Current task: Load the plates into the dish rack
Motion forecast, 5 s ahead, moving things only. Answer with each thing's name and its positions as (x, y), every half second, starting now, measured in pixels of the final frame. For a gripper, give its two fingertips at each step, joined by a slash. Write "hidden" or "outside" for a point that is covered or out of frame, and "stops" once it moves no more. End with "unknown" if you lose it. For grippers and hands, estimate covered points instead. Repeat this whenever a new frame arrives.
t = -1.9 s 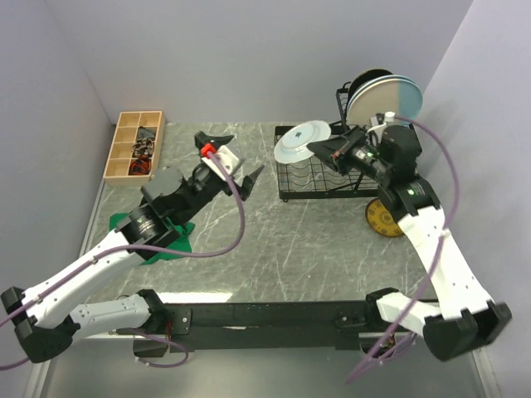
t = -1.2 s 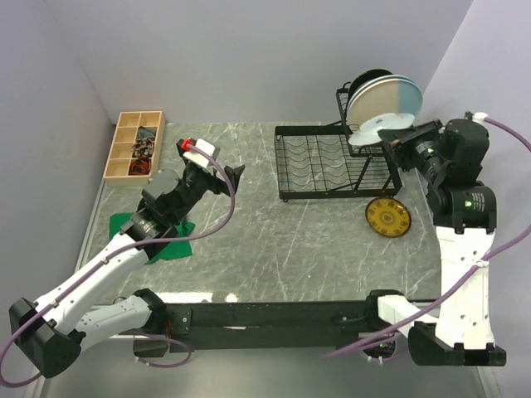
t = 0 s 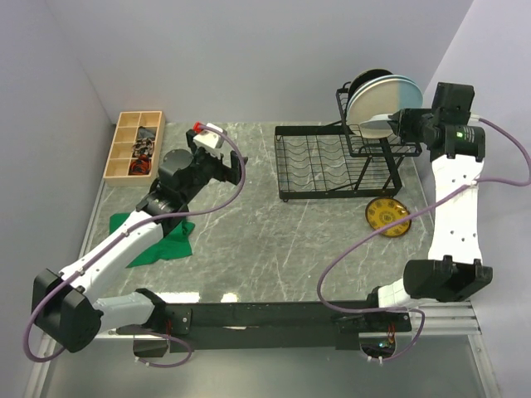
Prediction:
robot's right gripper: (392, 119)/(392, 119) (389, 121)/(389, 121) (389, 119)/(389, 119) (386, 120)/(386, 121) (385, 122)/(385, 122) (385, 120)/(385, 121) (385, 120)/(385, 120) (384, 107)/(383, 119) (380, 92)/(381, 123) (379, 89)/(382, 119) (379, 84)/(384, 112)

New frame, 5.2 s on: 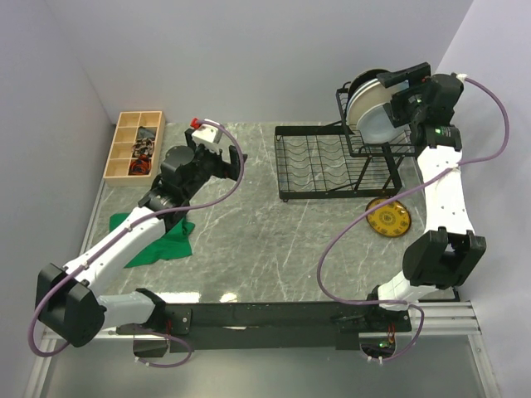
yellow patterned plate: (387, 216) (387, 216) (387, 216) (387, 216) (387, 216) (387, 216) (387, 216) (387, 217) (387, 217) (386, 218) (347, 218)
robot's left gripper: (218, 143)/(246, 154) (216, 142)/(245, 153) (220, 144)/(247, 154) (242, 162)/(262, 166) (247, 182)/(264, 182) (242, 192)/(258, 189) (245, 199)/(260, 193) (247, 202)/(261, 193) (248, 202)/(264, 193) (250, 202)/(265, 193) (253, 210)/(268, 199)
robot's right gripper: (380, 76)/(386, 103) (380, 78)/(388, 102) (371, 87)/(389, 102) (356, 151)/(383, 140) (360, 203)/(384, 186) (372, 233)/(396, 215) (375, 254)/(392, 234) (372, 247)/(384, 229) (376, 236)/(380, 229) (377, 231)/(377, 230) (354, 240)/(354, 240)

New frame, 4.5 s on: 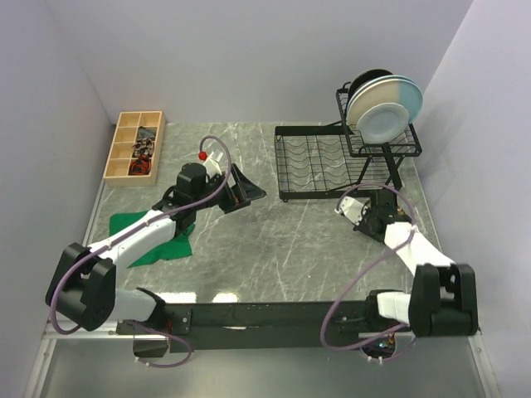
yellow patterned plate: (386, 218) (345, 218) (299, 220) (274, 214) (266, 197) (261, 198) (269, 197) (325, 147) (373, 120) (379, 120) (382, 121)
robot's left gripper: (250, 202)/(265, 193) (253, 211)/(268, 200) (253, 218)/(269, 204) (254, 215)/(259, 212) (252, 200)/(252, 199) (246, 201)/(247, 200) (214, 167)/(232, 153) (191, 163)/(213, 152) (193, 171)/(214, 160) (197, 173)/(218, 161) (202, 168)/(223, 156)
robot's right gripper: (376, 231)/(377, 230) (352, 240)/(352, 240) (309, 240)/(309, 240) (283, 233)/(283, 232) (271, 234)/(272, 211) (265, 214)/(265, 214) (273, 209)/(273, 209) (323, 145)/(324, 145) (383, 110)/(383, 111) (398, 119)/(398, 120) (398, 122)/(398, 123)

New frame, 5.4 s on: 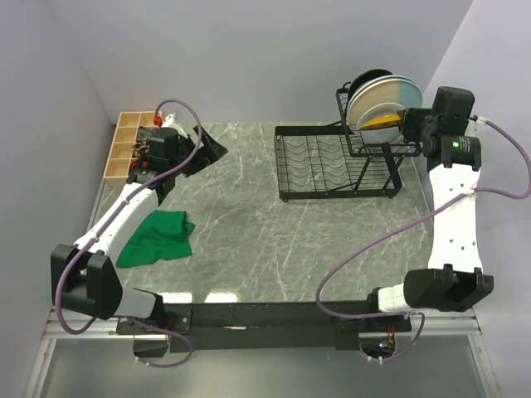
yellow patterned plate: (385, 122) (385, 123) (385, 124) (385, 126) (384, 127) (384, 128) (384, 130) (383, 131) (383, 131) (382, 133) (380, 135)
robot's right gripper: (401, 114)/(401, 115) (404, 115)/(404, 115) (402, 116)/(402, 117) (400, 120)/(400, 121) (400, 120)/(400, 121) (400, 122)/(399, 123) (399, 123)/(399, 124) (399, 124)/(398, 125) (398, 125)/(398, 125) (398, 123)/(397, 127) (398, 122)/(396, 130)

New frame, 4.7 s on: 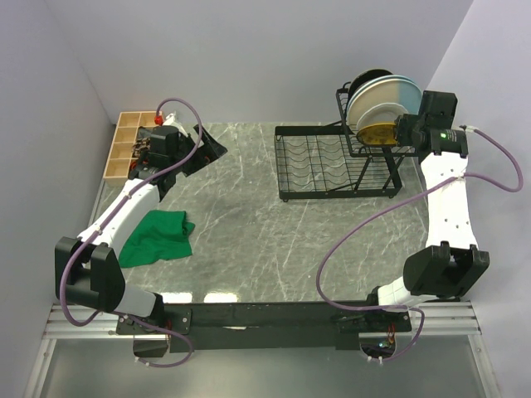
robot's right gripper: (398, 123)/(397, 128) (399, 121)/(397, 130) (398, 120)/(397, 125) (393, 120)/(393, 121) (393, 117)/(392, 123) (395, 115)/(393, 124) (398, 115)/(398, 120) (399, 115)/(398, 120) (399, 109)/(399, 114) (400, 106)/(399, 112) (400, 102)/(399, 116)

